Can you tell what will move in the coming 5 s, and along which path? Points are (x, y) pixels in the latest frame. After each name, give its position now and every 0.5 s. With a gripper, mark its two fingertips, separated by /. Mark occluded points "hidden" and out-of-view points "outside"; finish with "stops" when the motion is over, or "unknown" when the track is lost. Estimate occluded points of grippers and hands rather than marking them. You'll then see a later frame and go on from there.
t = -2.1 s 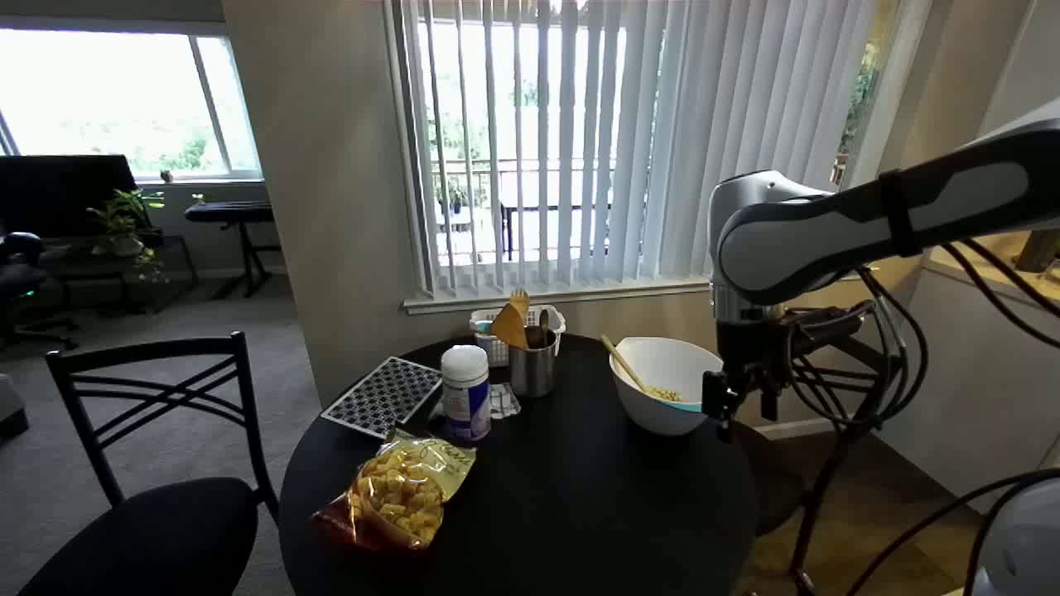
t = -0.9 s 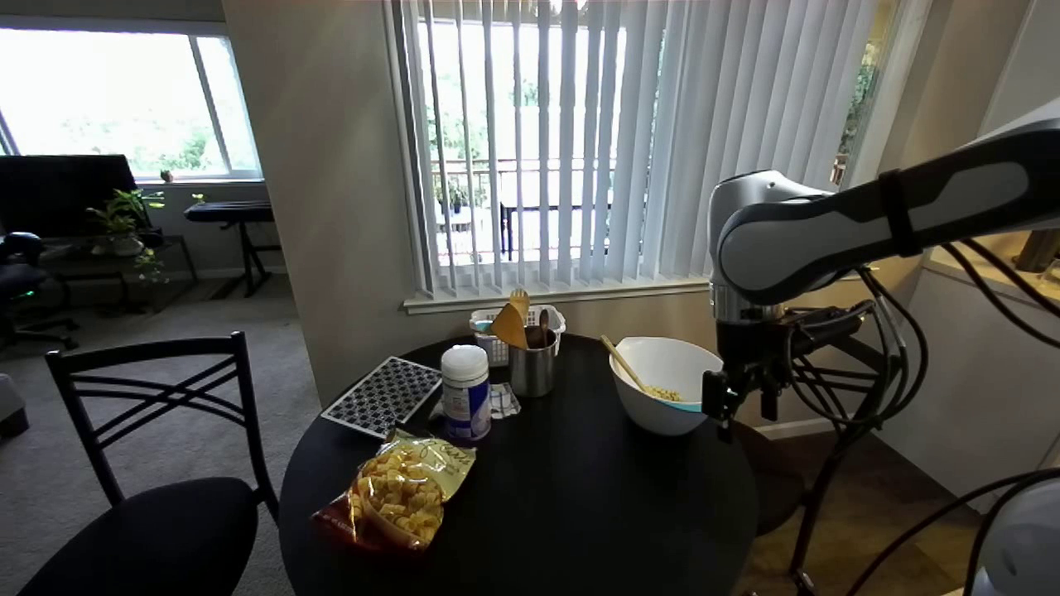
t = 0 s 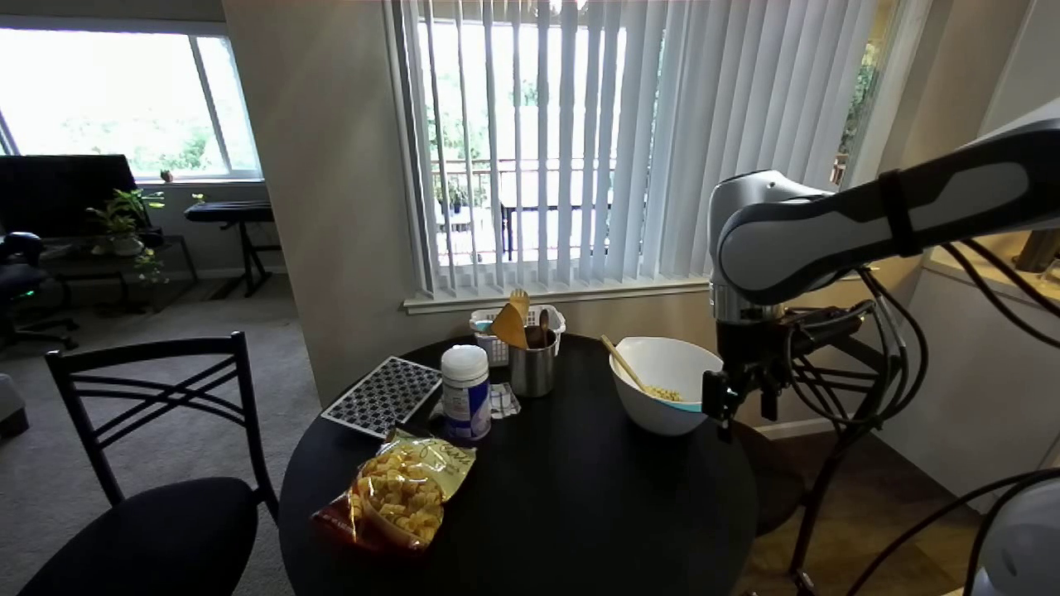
gripper: (769, 419)/(728, 440) (744, 398)/(706, 418) (725, 363)/(686, 386) (718, 349)/(679, 374) (715, 351)/(675, 376) (697, 334)/(658, 357) (668, 338)/(628, 355) (645, 352)/(604, 364) (629, 350)/(591, 360) (619, 335)/(583, 342) (611, 341)/(574, 350)

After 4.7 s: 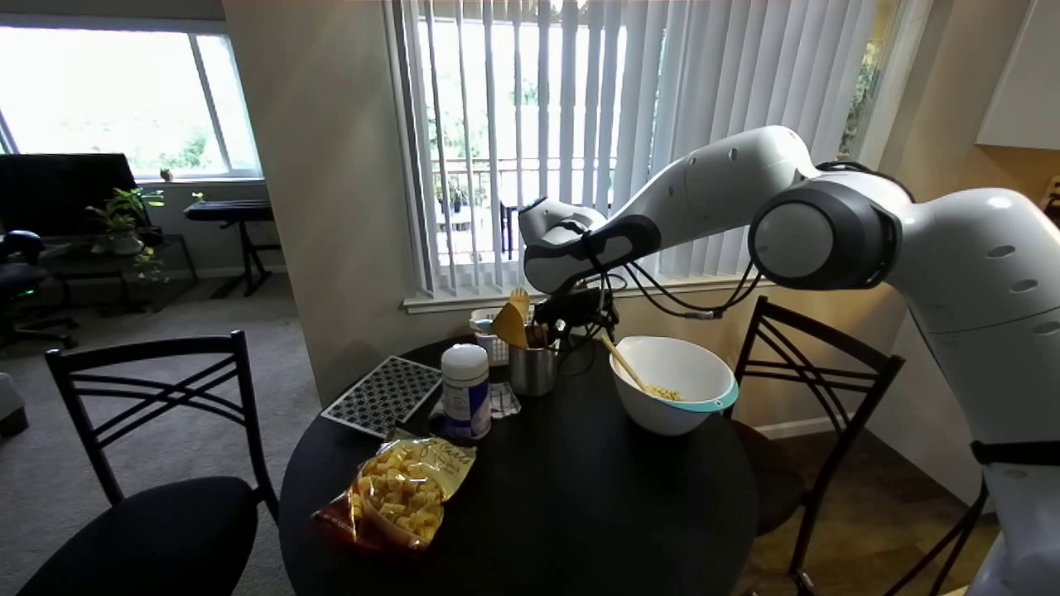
gripper: (612, 339)/(576, 348) (611, 341)/(574, 350) (617, 340)/(584, 347) (611, 355)/(582, 355) (619, 347)/(593, 346) (620, 345)/(594, 343) (626, 349)/(600, 346) (630, 350)/(605, 347) (623, 347)/(610, 345) (610, 330)/(605, 329) (618, 328)/(613, 327)

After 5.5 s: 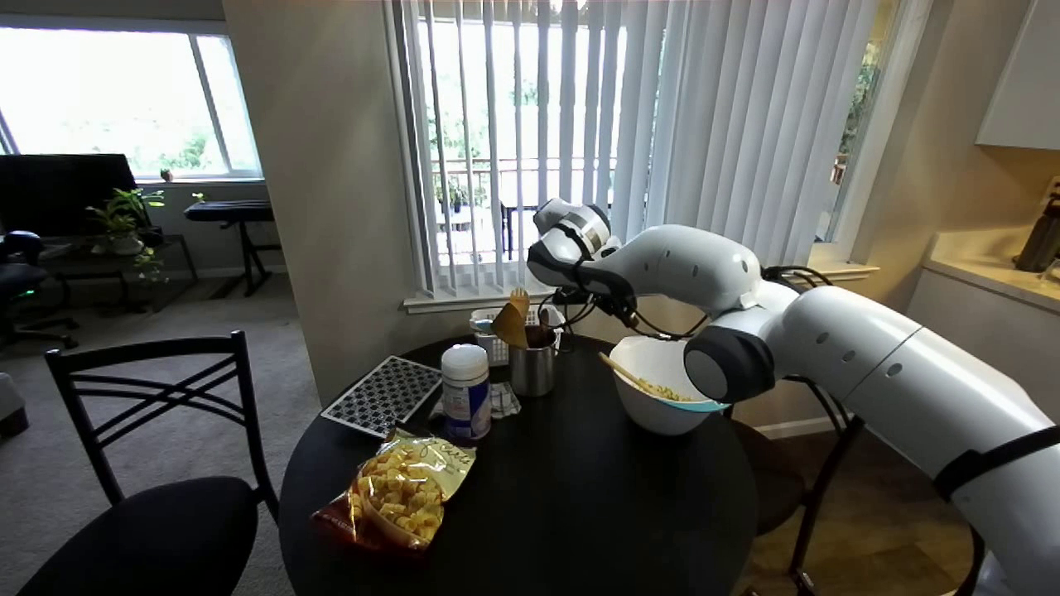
gripper: (638, 325)/(633, 325) (641, 325)/(633, 325) (613, 323)/(588, 327) (597, 335)/(566, 342) (611, 326)/(582, 338) (611, 316)/(584, 334) (609, 310)/(583, 331) (620, 316)/(593, 337) (612, 324)/(583, 348) (608, 351)/(578, 372) (609, 348)/(579, 365)

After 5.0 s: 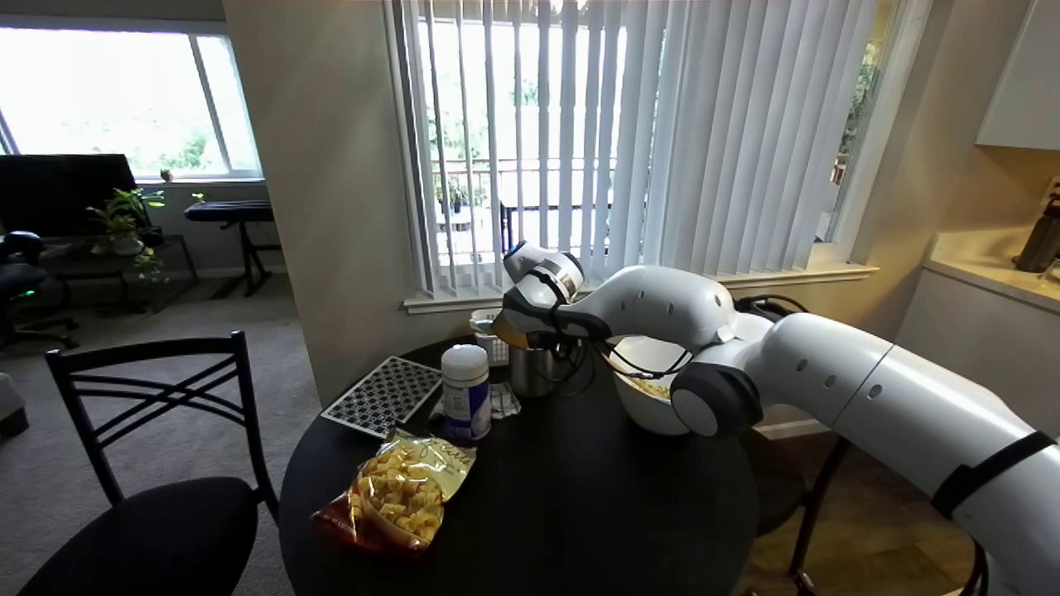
wooden slotted spoon: (638, 387) (638, 387) (638, 387) (638, 387) (638, 387) (638, 387) (638, 387) (638, 387) (642, 385) (654, 376) (665, 369)
gripper: (609, 348)/(579, 365) (612, 339)/(583, 355) (626, 339)/(596, 356) (628, 340)/(599, 357) (628, 339)/(599, 358) (631, 339)/(603, 360) (632, 343)/(605, 366) (627, 352)/(610, 365) (621, 358)/(618, 361) (623, 354)/(620, 357) (641, 334)/(637, 336)

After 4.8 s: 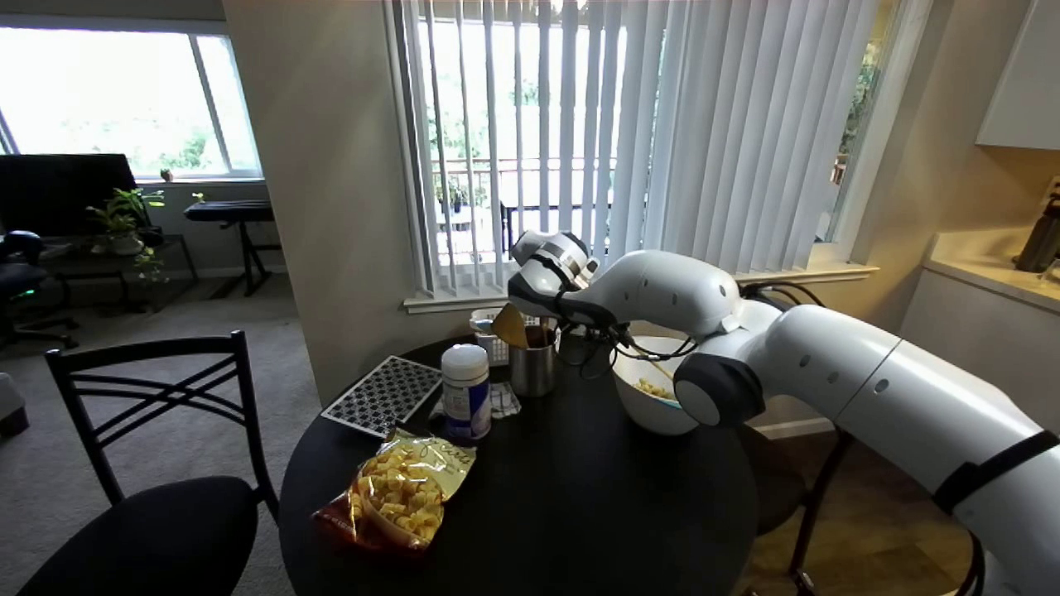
wooden slotted spoon: (661, 371) (669, 366) (636, 366) (639, 364) (641, 362) (644, 359) (648, 356) (644, 348) (656, 345) (649, 348) (639, 352)
gripper: (633, 342)/(630, 345) (643, 326)/(639, 328) (623, 325)/(619, 326) (613, 314)/(609, 314) (626, 316)/(623, 316) (639, 318)/(636, 317) (644, 316)/(642, 314) (640, 308)/(637, 307) (649, 303)/(647, 301) (660, 304)/(658, 303) (650, 311)/(647, 310)

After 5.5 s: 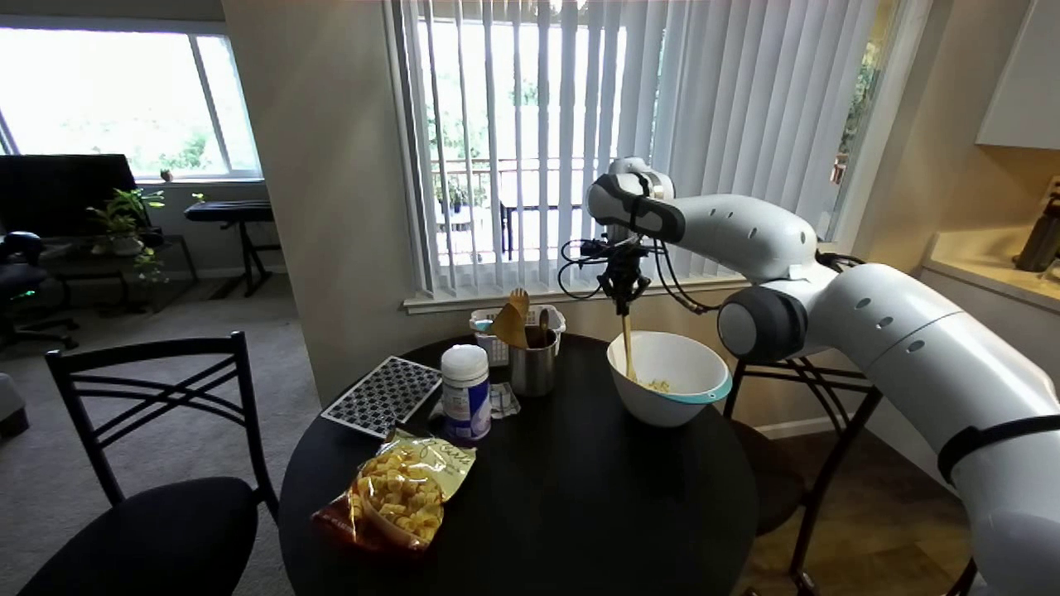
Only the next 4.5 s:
wooden slotted spoon: (629, 356) (629, 360) (644, 364) (655, 359) (661, 354) (655, 350) (632, 344) (608, 338) (598, 338) (591, 338)
white mixing bowl with teal rim: (667, 379) (667, 379) (667, 379) (666, 381) (666, 381) (666, 381) (662, 380) (658, 379) (648, 379) (639, 377)
gripper: (627, 315)/(623, 314) (625, 319)/(620, 318) (639, 323)/(635, 323) (650, 322)/(647, 321) (660, 316)/(659, 315) (655, 307)/(654, 306) (622, 308)/(620, 306) (602, 299)/(599, 297) (593, 298)/(591, 296) (589, 301)/(586, 299)

